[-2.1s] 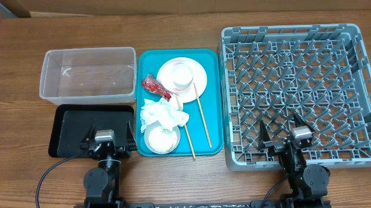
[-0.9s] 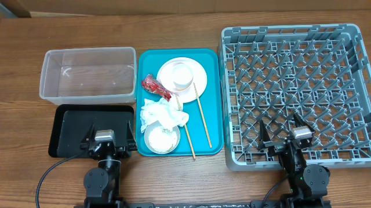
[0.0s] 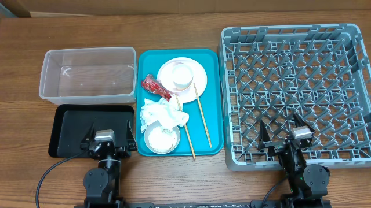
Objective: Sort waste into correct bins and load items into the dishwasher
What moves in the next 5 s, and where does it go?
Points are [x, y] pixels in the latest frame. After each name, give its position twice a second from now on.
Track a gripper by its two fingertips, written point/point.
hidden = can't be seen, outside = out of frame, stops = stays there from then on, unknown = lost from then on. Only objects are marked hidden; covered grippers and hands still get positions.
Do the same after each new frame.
robot's left gripper: [95, 124]/[127, 121] [95, 124]/[127, 121] [98, 123]/[130, 122] [110, 120]/[139, 123] [119, 103]/[149, 100] [144, 92]/[144, 92] [137, 101]/[157, 101] [142, 113]/[165, 114] [146, 113]/[169, 115] [148, 109]/[167, 111] [149, 111]/[166, 112]

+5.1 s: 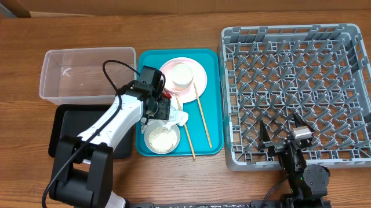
crumpled white napkin: [163, 115] [162, 105] [160, 94] [141, 75] [107, 76] [100, 81] stops
robot's left gripper: [149, 111]/[166, 112] [154, 110]/[162, 111] [156, 90]/[156, 90] [131, 66]/[131, 66] [93, 63]/[93, 63] [86, 73]/[104, 69] [114, 60]/[128, 54] [149, 78]/[159, 80] [149, 76]/[168, 82] [150, 74]/[166, 80] [149, 75]/[165, 83]

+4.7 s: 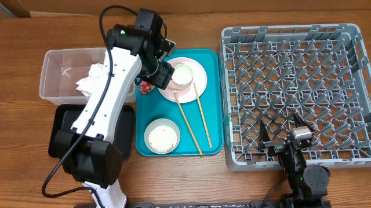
red wrapper: [154, 82] [154, 82] [154, 82] [154, 82] [154, 82] [153, 81] hidden hidden hidden [121, 78] [115, 81]
robot's left gripper: [149, 76]/[167, 84] [150, 73]/[165, 82] [148, 74]/[162, 85] [148, 78]/[160, 88] [145, 75]/[158, 85] [154, 82]/[155, 82] [142, 53]/[142, 53] [101, 66]/[101, 66] [113, 79]/[113, 79] [119, 88]/[120, 88] [129, 87]/[133, 87]

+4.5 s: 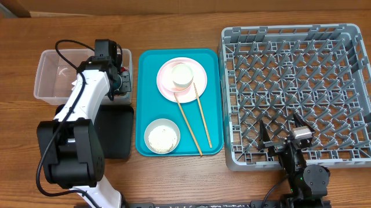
red wrapper: [121, 78] [115, 81] [109, 84] [103, 87] [107, 84] [110, 82] hidden [110, 82] stops
robot's left gripper: [119, 88]/[120, 88] [129, 87]/[133, 87] [112, 79]/[112, 79] [98, 82]/[98, 82] [97, 79]/[106, 61] [122, 73]/[127, 65] [152, 113]/[159, 112] [176, 141]/[183, 143] [174, 138]/[180, 140] [173, 140]/[179, 141] [174, 143]/[178, 143]

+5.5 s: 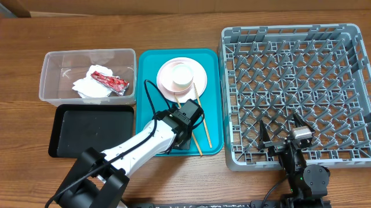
grey bowl: [161, 136] [159, 131] [158, 127] [145, 123] [118, 120] [102, 120] [94, 117] [86, 115] [86, 116] [91, 118] [96, 122]
white rice: hidden hidden hidden [143, 125] [115, 125] [99, 127] [93, 133] [88, 139] [85, 140] stops
robot's left gripper: [172, 140]/[176, 141] [173, 140]/[175, 140] [173, 137]/[173, 137] [164, 126]/[164, 126] [131, 116]/[131, 116] [112, 113]/[112, 113] [99, 112]/[99, 112] [81, 113]/[81, 113] [81, 111]/[81, 111] [83, 112]/[83, 112] [87, 116]/[87, 116]

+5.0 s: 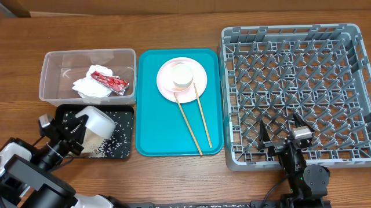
grey bowl: [96, 122] [113, 123] [126, 116] [128, 108] [142, 123] [148, 122] [154, 120] [158, 120] stops
robot's left gripper: [87, 116]/[87, 116] [112, 120]/[112, 120] [123, 112]/[123, 112] [133, 106]/[133, 106] [160, 124]/[160, 124] [173, 127]/[173, 127] [174, 124]/[174, 124] [166, 124]/[175, 125] [115, 89]/[147, 83] [52, 102]/[82, 82] [51, 103]/[80, 82]
robot's right gripper: [264, 121]/[297, 114] [264, 121]/[297, 114] [264, 121]/[297, 114] [264, 121]/[297, 114] [264, 121]/[297, 114] [264, 121]/[297, 114] [264, 121]/[297, 114] [264, 121]/[297, 114] [264, 121]/[297, 114] [264, 121]/[297, 114] [257, 124]/[287, 113]

